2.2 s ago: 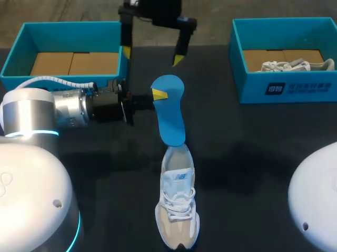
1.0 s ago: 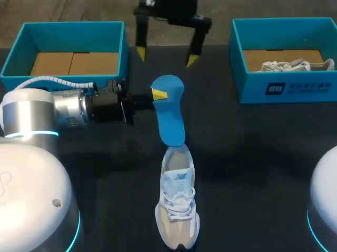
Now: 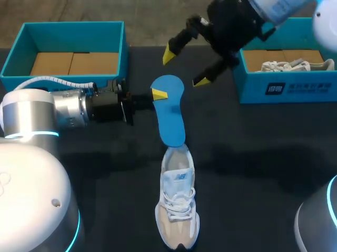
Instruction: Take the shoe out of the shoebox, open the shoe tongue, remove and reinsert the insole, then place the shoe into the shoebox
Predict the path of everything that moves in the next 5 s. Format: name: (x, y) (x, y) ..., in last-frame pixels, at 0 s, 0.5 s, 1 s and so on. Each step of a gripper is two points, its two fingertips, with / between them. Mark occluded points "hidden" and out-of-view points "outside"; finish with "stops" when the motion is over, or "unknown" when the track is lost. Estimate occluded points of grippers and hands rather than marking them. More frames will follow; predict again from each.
black and blue insole: (169, 109) (169, 109) (167, 104) (158, 86) (150, 69) (147, 61) (142, 62) (140, 66) (144, 74) (149, 78) (153, 77)
robot's left gripper: (167, 97)/(167, 95) (167, 97)/(167, 95) (165, 94)/(165, 92) (157, 79)/(157, 78) (149, 69)/(149, 69) (149, 68)/(149, 69) (147, 67)/(148, 68) (141, 70)/(141, 72) (146, 73)/(146, 75) (149, 73)/(149, 75) (153, 73)/(153, 75)
robot's right gripper: (165, 63)/(191, 83) (174, 62)/(189, 88) (184, 63)/(189, 90) (189, 66)/(186, 93) stops

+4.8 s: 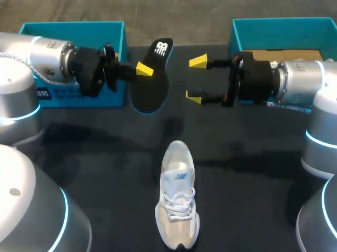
black and blue insole: (152, 77) (155, 79) (159, 80) (163, 79) (164, 79) (164, 78) (163, 79) (163, 78) (167, 78) (173, 75) (176, 80)
robot's left gripper: (152, 73)/(152, 75) (154, 77)/(154, 79) (159, 76)/(159, 78) (163, 75)/(163, 77) (164, 76)/(164, 77) (163, 74)/(163, 76) (162, 75)/(162, 76) (161, 74)/(161, 76) (146, 69)/(145, 89) (132, 70)/(123, 98) (136, 80)/(122, 107)
robot's right gripper: (189, 66)/(186, 93) (180, 72)/(180, 97) (169, 79)/(171, 97) (164, 82)/(167, 95) (162, 83)/(164, 92) (163, 85)/(164, 90) (162, 84)/(163, 88) (161, 85)/(162, 86) (167, 85)/(167, 86) (172, 84)/(172, 84) (175, 90)/(175, 90)

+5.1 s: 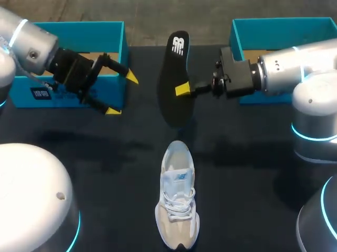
black and blue insole: (176, 81) (182, 86) (187, 91) (188, 97) (187, 103) (184, 106) (181, 110) (179, 114) (178, 118) (177, 119) (176, 120)
robot's left gripper: (137, 84)/(121, 111) (144, 102)/(124, 127) (144, 103)/(125, 129) (152, 118)/(135, 141) (154, 121)/(136, 144) (155, 128)/(140, 150) (157, 129)/(142, 150) (158, 137)/(144, 157) (158, 143)/(145, 163) (157, 146)/(146, 165) (158, 150)/(147, 169)
robot's right gripper: (176, 93)/(176, 93) (184, 104)/(184, 105) (188, 105)/(188, 105) (190, 116)/(190, 116) (189, 119)/(189, 118) (184, 124)/(184, 123) (180, 128)/(181, 128) (180, 132)/(180, 132) (178, 135)/(178, 135) (178, 139)/(179, 138) (175, 140)/(175, 139)

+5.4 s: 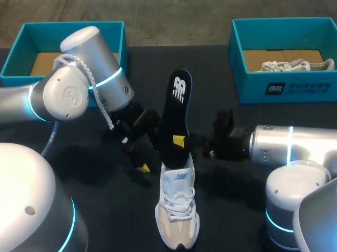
black and blue insole: (175, 121) (176, 122) (177, 123) (179, 124) (177, 124) (176, 125) (177, 127) (177, 128) (177, 132) (176, 134) (176, 139)
robot's left gripper: (159, 152)/(148, 170) (157, 151)/(147, 170) (156, 151)/(145, 172) (154, 155)/(145, 177) stops
robot's right gripper: (174, 140)/(174, 139) (174, 139)/(175, 139) (178, 141)/(179, 140) (177, 142)/(178, 142) (175, 142)/(176, 141) (175, 142)/(175, 142) (177, 145)/(177, 144) (177, 145)/(177, 145) (177, 149)/(177, 148) (176, 150)/(176, 150) (176, 156)/(176, 156)

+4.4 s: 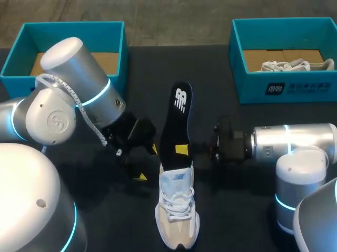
black and blue insole: (176, 133) (176, 138) (176, 144) (176, 149) (177, 150) (177, 151) (177, 152) (178, 152) (178, 152) (178, 159) (178, 166)
robot's right gripper: (176, 150)/(176, 149) (176, 155)/(176, 154) (176, 160)/(176, 160) (176, 165)/(177, 165) (176, 171)/(177, 171) (175, 169)/(176, 168) (173, 166)/(175, 164) (171, 159)/(173, 157) (172, 154)/(173, 154) (173, 161)/(173, 160) (172, 170)/(172, 170)

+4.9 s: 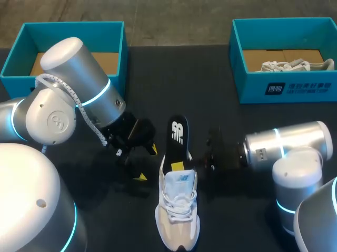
black and blue insole: (178, 165) (178, 166) (178, 167) (178, 167) (179, 171) (178, 174) (177, 176) (177, 176) (177, 176) (177, 178) (177, 181)
robot's right gripper: (172, 168)/(172, 168) (170, 170)/(172, 168) (169, 163)/(171, 161) (171, 157)/(171, 157) (172, 161)/(172, 161) (171, 168)/(171, 167) (169, 165)/(170, 164) (171, 158)/(172, 157) (170, 158)/(171, 158) (171, 159)/(171, 159) (170, 164)/(171, 164)

